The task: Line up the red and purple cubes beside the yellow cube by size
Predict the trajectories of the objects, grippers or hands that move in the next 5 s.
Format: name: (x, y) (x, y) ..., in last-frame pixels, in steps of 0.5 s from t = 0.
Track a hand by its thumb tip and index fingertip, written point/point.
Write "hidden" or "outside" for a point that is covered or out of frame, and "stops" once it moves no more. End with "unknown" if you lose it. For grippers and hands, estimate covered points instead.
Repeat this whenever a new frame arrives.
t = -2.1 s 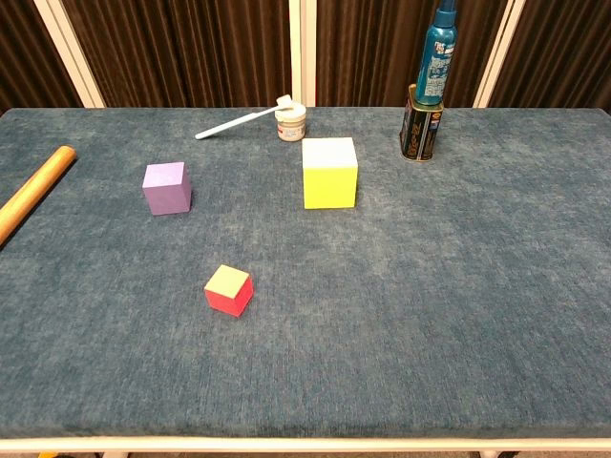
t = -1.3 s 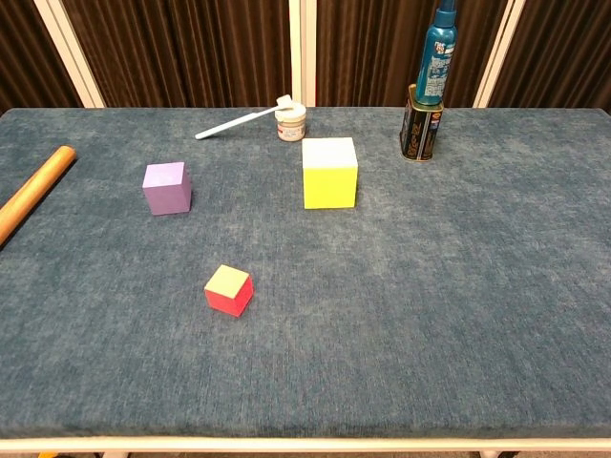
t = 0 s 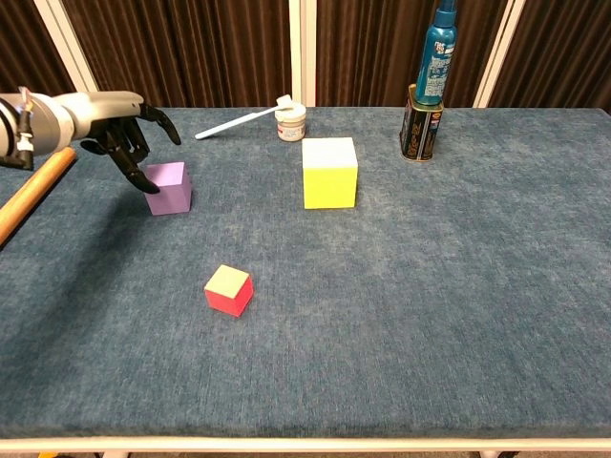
purple cube: (167, 188) (167, 188) (190, 178) (233, 176) (253, 169) (259, 176) (269, 183) stops
five-fingered robot hand: (157, 191)/(179, 143) (160, 204)/(170, 161) (185, 194)/(195, 150) (231, 193)/(241, 149) (255, 184)/(260, 143) (262, 189)/(267, 151) (271, 194)/(277, 155) (274, 189)/(281, 146) (280, 191)/(293, 142) (232, 176)/(253, 114) (237, 183)/(260, 121)

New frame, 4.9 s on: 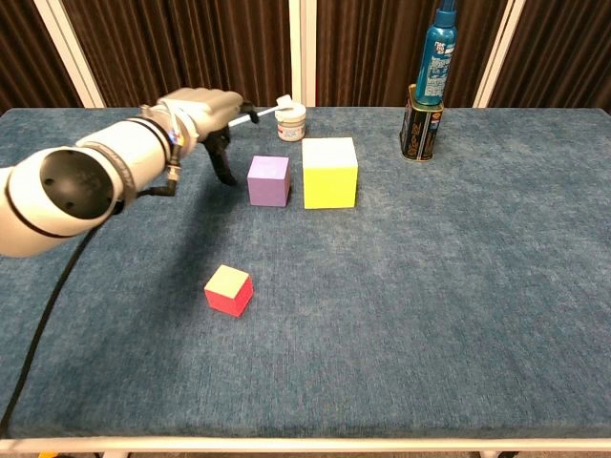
purple cube: (269, 180) (281, 179) (288, 179) stops
red cube: (229, 290) (229, 290) (229, 290) (229, 290) (229, 290) (229, 290) (229, 288) (228, 283) (209, 220) (218, 171) (247, 176)
five-fingered robot hand: (234, 183)/(257, 121) (259, 184)/(284, 122) (266, 185)/(293, 121) (261, 182)/(287, 113) (225, 191)/(258, 132) (197, 273)/(241, 211) (211, 301)/(244, 250) (221, 297)/(242, 257) (208, 232)/(221, 200) (220, 178)/(224, 152) (254, 181)/(253, 157)

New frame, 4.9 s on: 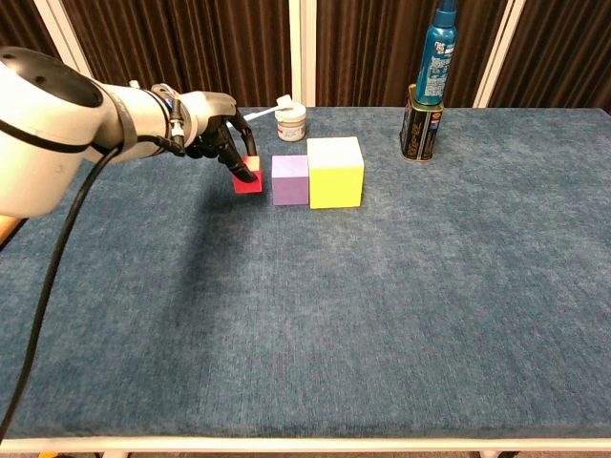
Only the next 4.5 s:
red cube: (247, 175) (245, 179) (248, 185) (250, 188) (250, 188) (251, 188) (257, 188) (263, 189) stops
five-fingered robot hand: (254, 179)/(253, 156) (253, 185)/(251, 161) (253, 188)/(257, 145) (243, 191)/(256, 131) (224, 192)/(240, 128) (228, 191)/(243, 128) (241, 191)/(256, 127) (247, 192)/(262, 128) (212, 163)/(226, 90) outside

